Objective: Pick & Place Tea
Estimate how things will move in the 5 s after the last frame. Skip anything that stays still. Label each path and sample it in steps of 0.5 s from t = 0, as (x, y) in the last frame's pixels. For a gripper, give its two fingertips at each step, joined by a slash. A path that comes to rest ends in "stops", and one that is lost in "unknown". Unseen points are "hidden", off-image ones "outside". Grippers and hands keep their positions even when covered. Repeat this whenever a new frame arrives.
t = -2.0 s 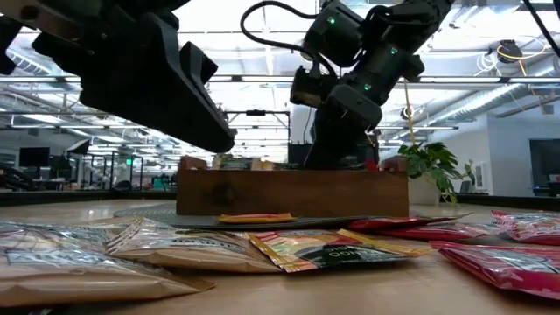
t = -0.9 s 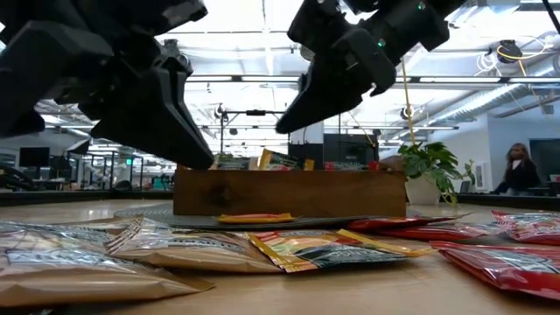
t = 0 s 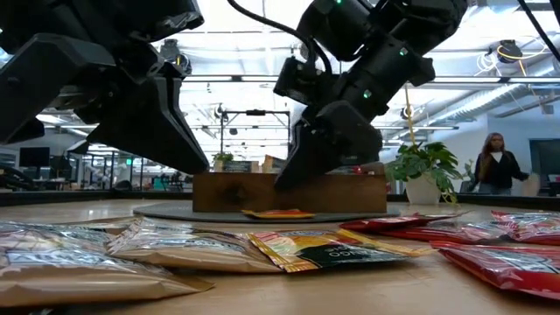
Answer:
tan vanilla cinnamon tea packet: (48, 238) (48, 238) (48, 238) (48, 238) (48, 238) (48, 238) (48, 238) (48, 238) (55, 236) (66, 232) (76, 229)
tan tea packet: (83, 273) (83, 273) (83, 273) (83, 273) (83, 273) (83, 273) (83, 273) (83, 273) (97, 272) (121, 271) (143, 268)
tan tea packet: (191, 248) (191, 248) (191, 248) (191, 248) (191, 248) (191, 248) (191, 248) (191, 248) (199, 248) (213, 248) (227, 248)
yellow and black tea packet: (333, 249) (333, 249) (333, 249) (333, 249) (333, 249) (333, 249) (333, 249) (333, 249) (335, 249) (340, 249) (344, 248)
robot's left gripper: (208, 170)/(207, 173) (212, 154)/(211, 157) (182, 126)/(181, 127) (173, 127)/(173, 129) (194, 132)/(194, 133) (196, 135)/(196, 136) (190, 143)/(189, 145) (204, 130)/(204, 129) (142, 61)/(138, 51) outside outside
robot's right gripper: (271, 191)/(271, 190) (264, 167)/(264, 167) (278, 98)/(278, 98) (276, 128)/(271, 128) (273, 162)/(269, 158) (269, 158)/(266, 156) (307, 150)/(305, 150) (404, 130)/(404, 130) (425, 142)/(425, 142) (416, 119)/(416, 119) (398, 144)/(398, 144)

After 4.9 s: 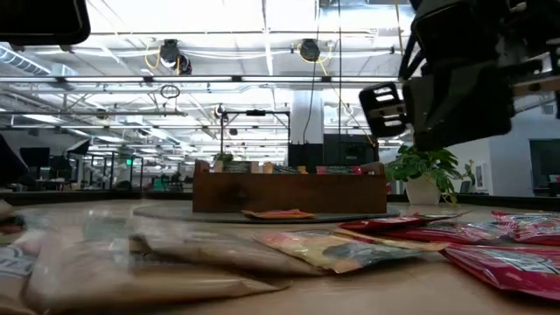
tan vanilla cinnamon tea packet: (74, 229) (83, 226) (80, 225) (77, 224) (83, 222) (85, 221) (95, 223) (105, 225) (110, 225) (111, 225) (122, 226)
tan tea packet: (140, 270) (153, 264) (153, 266) (153, 268) (150, 268) (153, 267) (166, 264) (179, 261) (189, 259) (194, 259) (194, 259)
tan tea packet: (224, 248) (238, 248) (239, 248) (240, 248) (240, 248) (243, 248) (258, 248) (274, 249) (285, 249) stops
yellow and black tea packet: (343, 249) (348, 248) (348, 248) (348, 248) (348, 248) (351, 247) (363, 247) (376, 246) (384, 245) stops
robot's left gripper: outside (13, 300)/(5, 303) (16, 278)/(9, 281) (11, 277)/(3, 281) (23, 310)/outside (45, 296)/(40, 300) (78, 284)/(75, 288) (116, 269)/(115, 273) (158, 247)/(157, 251) (86, 179)/(84, 179) (98, 256)/(99, 258)
robot's right gripper: (411, 144)/(411, 144) (372, 138)/(362, 136) (266, 121)/(250, 124) (158, 173)/(156, 177) (165, 190)/(166, 197) (167, 185)/(165, 193) (163, 177)/(162, 187) (169, 194)/(168, 202) (167, 197)/(168, 203) (173, 207)/(172, 211) (175, 205)/(172, 209)

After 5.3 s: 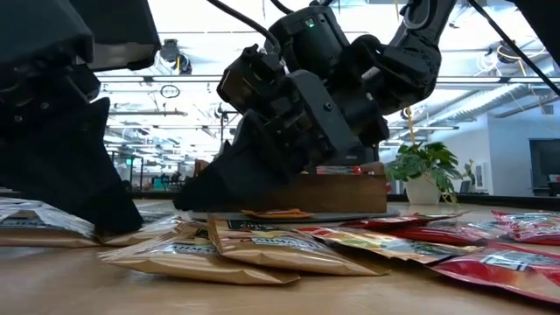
tan vanilla cinnamon tea packet: (133, 227) (147, 223) (161, 219) (162, 219) (157, 222) (151, 223) (142, 225) (142, 225) (142, 224) (145, 221) (149, 217)
tan tea packet: (194, 259) (195, 259) (196, 258) (198, 258) (200, 258) (201, 258) (201, 260) (201, 260) (198, 258) (160, 255) (115, 251)
tan tea packet: (289, 249) (289, 249) (289, 249) (289, 249) (289, 249) (289, 249) (289, 249) (287, 249) (281, 249) (277, 247) (274, 244)
tan tea packet: (37, 227) (54, 227) (72, 227) (79, 229) (78, 233) (65, 235) (46, 238) (46, 238) (46, 238) (43, 237) (40, 237)
yellow and black tea packet: (388, 245) (388, 245) (388, 245) (388, 245) (388, 245) (388, 245) (388, 245) (387, 245) (382, 246) (377, 244) (373, 241)
robot's left gripper: (116, 255)/(117, 257) (112, 250)/(111, 253) (147, 237)/(147, 239) (160, 246)/(161, 249) (145, 249)/(145, 252) (145, 241)/(144, 245) (164, 131)/(162, 131) (97, 176)/(95, 176) (218, 196)/(219, 195) (150, 278)/(150, 282) (100, 274)/(98, 277)
robot's right gripper: (171, 196)/(170, 202) (185, 215)/(186, 218) (195, 211)/(189, 218) (186, 200)/(181, 207) (200, 233)/(197, 237) (194, 228)/(194, 228) (201, 172)/(201, 172) (226, 189)/(223, 189) (305, 233)/(273, 233) (269, 228)/(245, 219) (250, 205)/(230, 199)

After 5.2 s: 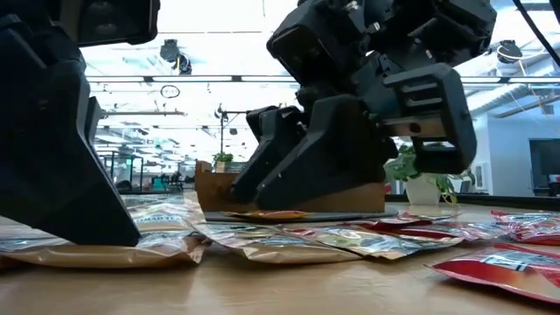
tan vanilla cinnamon tea packet: (150, 215) (155, 217) (157, 218) (159, 217) (172, 212) (172, 213) (175, 209) (177, 206) (179, 202) (171, 205) (165, 206)
tan tea packet: (96, 249) (85, 252) (77, 257) (74, 262) (77, 258) (77, 258) (75, 259) (72, 260) stops
tan tea packet: (39, 236) hidden hidden (83, 229) (74, 231) (74, 231) (74, 231) (74, 231) (74, 231) (71, 229) (68, 227)
robot's left gripper: (97, 275)/(95, 279) (81, 279)/(78, 283) (118, 183)/(115, 185) (122, 224)/(122, 227) (122, 251)/(122, 254) (124, 250)/(124, 253) (131, 247)/(131, 250) (128, 247)/(128, 250) (128, 247)/(128, 250) (130, 243)/(130, 246) (133, 238)/(133, 241)
robot's right gripper: (245, 201)/(227, 196) (206, 172)/(206, 173) (215, 187)/(213, 189) (218, 189)/(216, 190) (217, 177)/(213, 183) (223, 190)/(220, 196) (200, 208)/(195, 217) (216, 190)/(205, 205) (223, 172)/(211, 193) (201, 190)/(198, 208) (205, 210)/(203, 224)

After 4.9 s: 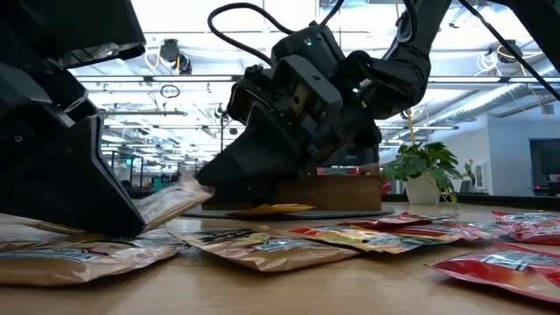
tan vanilla cinnamon tea packet: (165, 207) (167, 204) (170, 201) (156, 212) (156, 213) (157, 221) (164, 223) (168, 223) (176, 222) (189, 220) (194, 219)
robot's left gripper: (131, 240)/(131, 243) (135, 237)/(135, 240) (136, 236)/(136, 239) (133, 212)/(132, 215) (124, 206)/(123, 208) (141, 213)/(141, 215) (154, 221)/(154, 224) (178, 188)/(178, 189) (151, 232)/(151, 235) (151, 266)/(151, 268) (145, 271)/(145, 274)
robot's right gripper: (204, 209)/(203, 222) (211, 186)/(204, 206) (207, 200)/(203, 217) (209, 221)/(208, 233) (209, 222)/(207, 233) (208, 221)/(205, 233) (203, 223)/(203, 232) (203, 213)/(202, 216) (206, 202)/(204, 208) (213, 202)/(209, 211) (212, 218)/(209, 227)

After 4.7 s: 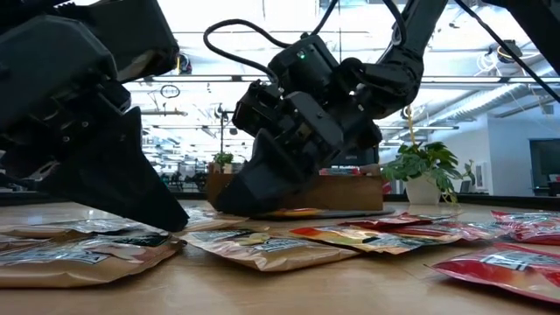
tan vanilla cinnamon tea packet: (194, 220) (194, 219) (196, 219) (197, 202) (211, 82) (293, 44) (352, 64) (340, 78) (328, 92) (318, 104) (309, 111)
yellow and red tea packet: (280, 213) (270, 215) stops
robot's left gripper: (149, 272)/(149, 274) (145, 271)/(144, 274) (148, 272)/(148, 275) (150, 130)/(148, 129) (147, 11)/(146, 8) (203, 46)/(204, 46) (252, 80)/(270, 67) (276, 76)/(300, 46) (296, 100)/(314, 84) (301, 92)/(302, 92) (285, 97)/(285, 97)
robot's right gripper: (210, 213)/(208, 220) (209, 233)/(205, 243) (210, 249)/(209, 250) (205, 218)/(205, 218) (212, 83)/(212, 83) (300, 37)/(300, 37) (353, 63)/(353, 63) (330, 95)/(330, 95) (322, 98)/(322, 98) (324, 102)/(322, 100) (331, 87)/(315, 84)

